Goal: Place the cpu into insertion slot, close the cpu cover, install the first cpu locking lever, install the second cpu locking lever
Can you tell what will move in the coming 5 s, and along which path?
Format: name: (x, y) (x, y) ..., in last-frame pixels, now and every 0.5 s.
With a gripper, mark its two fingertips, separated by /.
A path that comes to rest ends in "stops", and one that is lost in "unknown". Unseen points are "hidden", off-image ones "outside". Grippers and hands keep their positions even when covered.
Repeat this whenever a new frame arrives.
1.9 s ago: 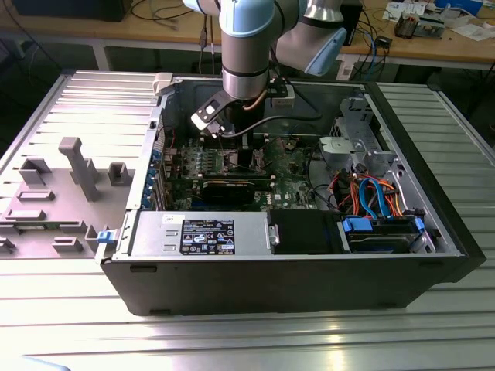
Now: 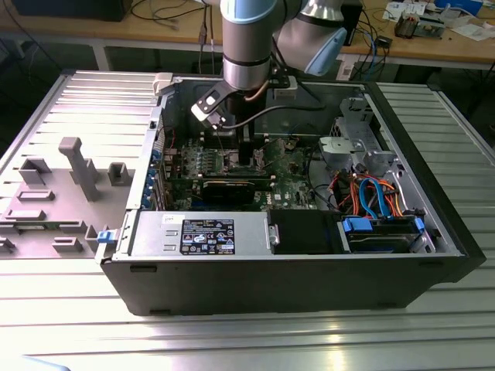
gripper: (243, 169)/(242, 151) (243, 164)/(243, 156) (243, 160)/(243, 160) (243, 160)/(243, 160) (243, 160)/(243, 160) stops

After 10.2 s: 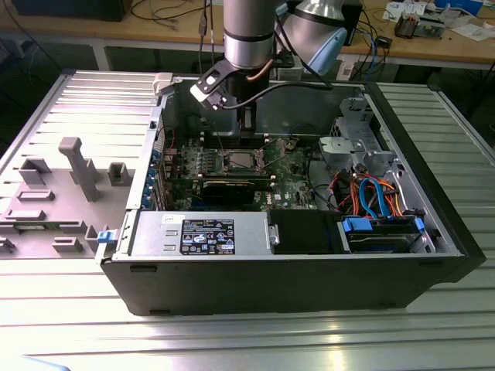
gripper: (244, 148)/(244, 148) (244, 146)/(244, 146) (244, 145)/(244, 145) (244, 145)/(244, 144) (245, 144)/(245, 144) (245, 143)/(245, 143) (245, 138)/(245, 138) (245, 136)/(245, 136) (245, 134)/(245, 134) stops

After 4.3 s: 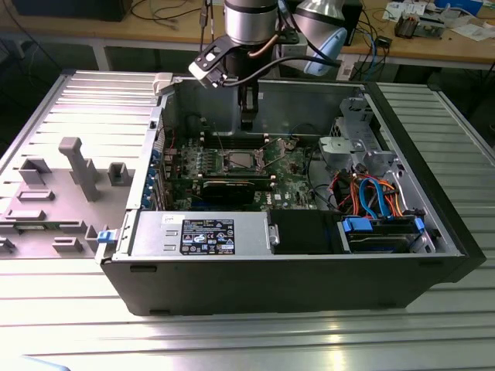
gripper: (245, 133)/(245, 133) (246, 132)/(246, 132) (246, 130)/(246, 130) (246, 128)/(246, 128) (246, 127)/(246, 126) (246, 124)/(246, 124) (247, 122)/(246, 121) (247, 119)/(247, 119) (247, 116)/(247, 116) (249, 116)/(249, 116) (254, 117)/(254, 117)

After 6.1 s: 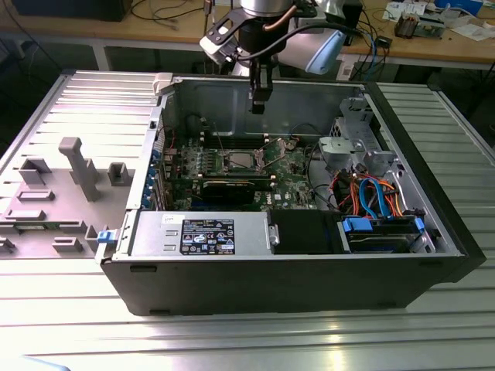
gripper: (257, 117)/(257, 117) (259, 117)/(259, 117) (260, 117)/(260, 117) (261, 117)/(261, 117) (262, 117)/(262, 117) (262, 117)/(262, 117) (262, 117)/(262, 117) (264, 117)/(264, 117) (267, 117)/(267, 117) (270, 120)/(270, 120) (271, 122)/(271, 122)

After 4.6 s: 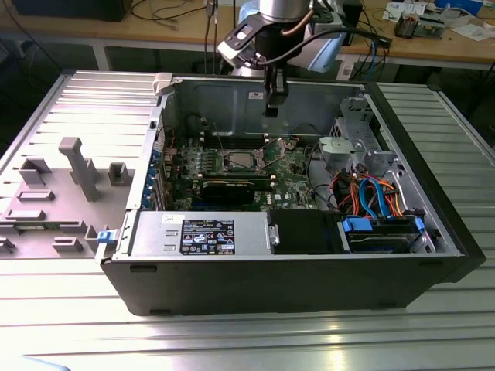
gripper: (270, 120)/(270, 120) (271, 123)/(271, 122) (272, 126)/(272, 125) (271, 127)/(271, 127) (273, 128)/(273, 127) (274, 128)/(274, 127) (274, 128)/(274, 127) (274, 128)/(274, 128) (276, 129)/(276, 128) (275, 133)/(275, 132) (276, 136)/(276, 136)

